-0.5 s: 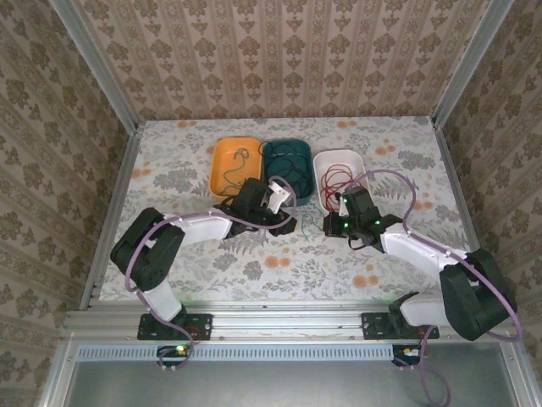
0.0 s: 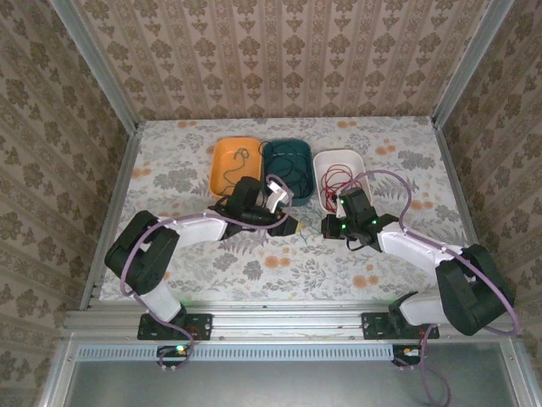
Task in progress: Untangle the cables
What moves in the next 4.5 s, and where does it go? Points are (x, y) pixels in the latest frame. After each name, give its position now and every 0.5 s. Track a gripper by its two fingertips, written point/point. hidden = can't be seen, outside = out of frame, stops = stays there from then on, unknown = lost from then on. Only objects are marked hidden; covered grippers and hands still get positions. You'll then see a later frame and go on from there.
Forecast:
green cable: (309, 226) (309, 222) (308, 218) (286, 229) (245, 188) (236, 177) stops
white plastic tray: (341, 182) (341, 182) (341, 182) (341, 182) (341, 182) (341, 182) (341, 182) (340, 177) (340, 173) (339, 168)
red cable: (340, 188) (340, 188) (340, 188) (340, 188) (340, 188) (340, 188) (340, 188) (340, 183) (339, 179) (338, 174)
robot's left gripper: (297, 223)/(301, 227) (302, 222)/(302, 222) (302, 226)/(302, 226) (297, 233)/(297, 233) (249, 175)/(249, 175) (231, 162)/(246, 159) (160, 189)/(192, 178) (143, 212)/(173, 206) (151, 197)/(181, 193) (155, 196)/(185, 193)
robot's right gripper: (323, 228)/(323, 228) (318, 225)/(319, 225) (324, 223)/(325, 223) (322, 217)/(323, 218) (317, 202)/(329, 206) (323, 205)/(336, 208) (368, 196)/(398, 202) (372, 193)/(402, 196) (365, 186)/(394, 187) (363, 186)/(392, 186)

